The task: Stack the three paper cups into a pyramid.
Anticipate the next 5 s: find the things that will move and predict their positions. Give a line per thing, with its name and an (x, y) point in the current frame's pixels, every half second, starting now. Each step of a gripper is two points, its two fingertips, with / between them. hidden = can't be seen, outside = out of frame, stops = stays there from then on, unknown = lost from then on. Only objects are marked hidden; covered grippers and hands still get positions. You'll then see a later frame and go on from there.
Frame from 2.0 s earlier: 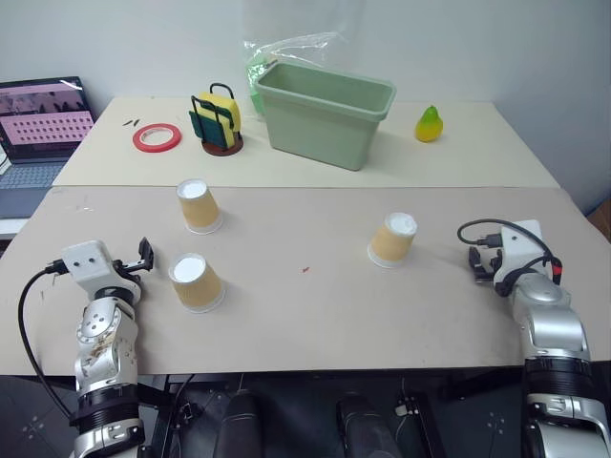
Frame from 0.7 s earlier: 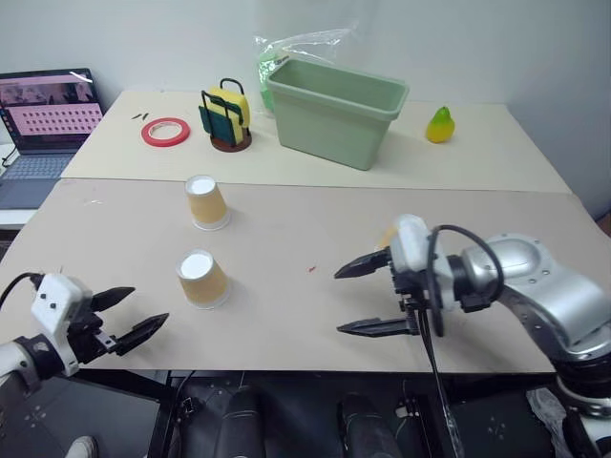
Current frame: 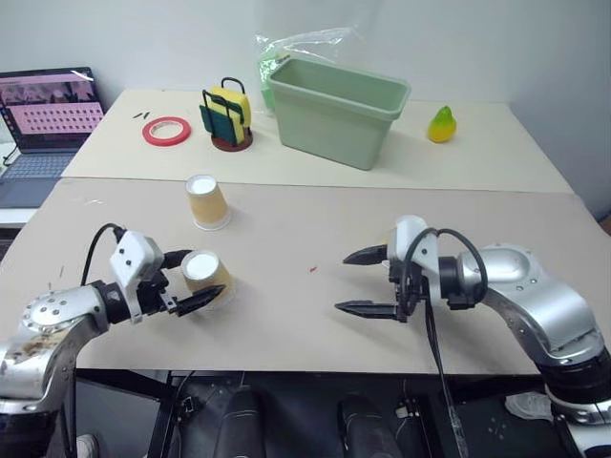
tan paper cup: (207, 280) (210, 276) (323, 247) (326, 261) (327, 261) (328, 261) (328, 261) (328, 261) (328, 261) (327, 261) (336, 261)
tan paper cup: (207, 202) (210, 202) (214, 201) (214, 201) (215, 201) (217, 201) (218, 200) (222, 200) (230, 198) (276, 246) (292, 264)
left gripper: (197, 251)/(226, 285) (204, 251)/(229, 275) (316, 220)/(339, 251) (327, 239)/(337, 279) (282, 231)/(304, 257) (226, 220)/(263, 229) (194, 204)/(239, 204) (202, 191)/(239, 192) (212, 183)/(244, 185) (271, 220)/(295, 244) (293, 238)/(312, 266)
right gripper: (343, 261)/(334, 305) (347, 260)/(336, 304) (351, 254)/(339, 297) (353, 251)/(340, 294) (354, 250)/(341, 292) (355, 249)/(341, 290) (356, 249)/(342, 289) (356, 248)/(342, 289) (356, 248)/(342, 289) (362, 246)/(347, 285) (374, 242)/(357, 281)

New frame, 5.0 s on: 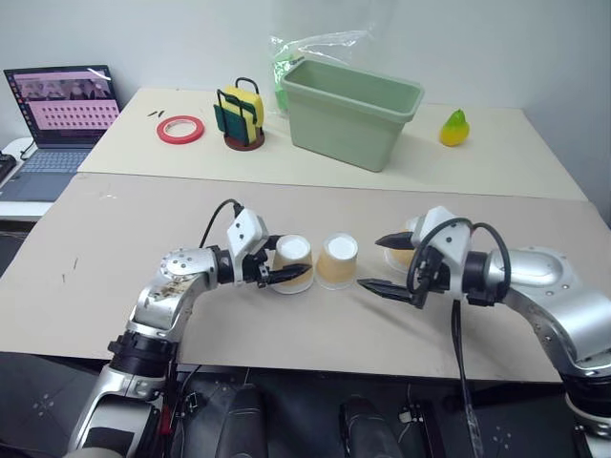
tan paper cup: (292, 264) (286, 265) (266, 276) (268, 275) (270, 275) (267, 276) (271, 275) (272, 274) (272, 273) (274, 272) (284, 269)
tan paper cup: (411, 245) (411, 245) (402, 242) (400, 240) (398, 238) (396, 236) (401, 237) stops
left gripper: (293, 238)/(312, 266) (278, 229)/(293, 266) (259, 212)/(278, 251) (267, 213)/(285, 253) (269, 210)/(287, 251) (215, 204)/(240, 237) (233, 250)/(255, 281) (252, 256)/(270, 290) (258, 251)/(273, 288) (278, 251)/(296, 287) (290, 248)/(310, 284)
right gripper: (374, 242)/(357, 281) (410, 246)/(390, 285) (453, 259)/(428, 285) (426, 234)/(400, 259) (407, 219)/(382, 242) (406, 217)/(383, 240) (410, 215)/(381, 238) (412, 215)/(383, 237) (414, 216)/(387, 239) (417, 215)/(388, 237) (420, 215)/(392, 237)

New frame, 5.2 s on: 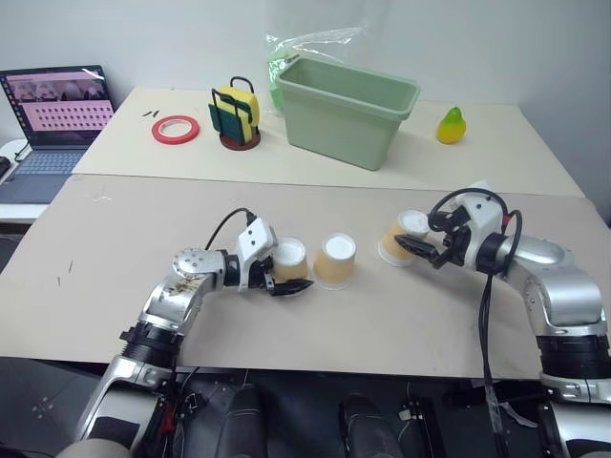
tan paper cup: (404, 238) (404, 238) (403, 238) (401, 238) (399, 235) (397, 202) (342, 214) (326, 224) (322, 225) (319, 226) (317, 227)
left gripper: (294, 247)/(314, 282) (301, 245)/(320, 281) (282, 239)/(299, 277) (259, 232)/(275, 271) (246, 226)/(266, 264) (246, 232)/(265, 271) (253, 236)/(270, 276) (253, 237)/(271, 277) (252, 238)/(270, 277) (251, 240)/(270, 279) (251, 243)/(269, 281)
right gripper: (421, 215)/(393, 237) (422, 215)/(394, 237) (420, 214)/(393, 236) (417, 214)/(390, 235) (411, 212)/(387, 231) (413, 175)/(386, 199) (345, 180)/(335, 223) (324, 188)/(320, 234) (320, 189)/(317, 234) (315, 190)/(313, 234) (313, 188)/(314, 230)

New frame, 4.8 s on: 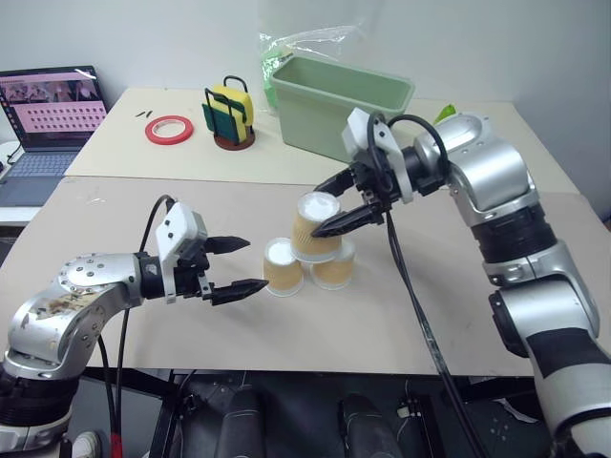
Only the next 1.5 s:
left gripper: (251, 243)/(269, 281) (241, 246)/(262, 283) (183, 257)/(215, 281) (99, 241)/(149, 239)
right gripper: (312, 191)/(310, 235) (335, 168)/(333, 207) (429, 128)/(403, 154) (474, 223)/(436, 230)

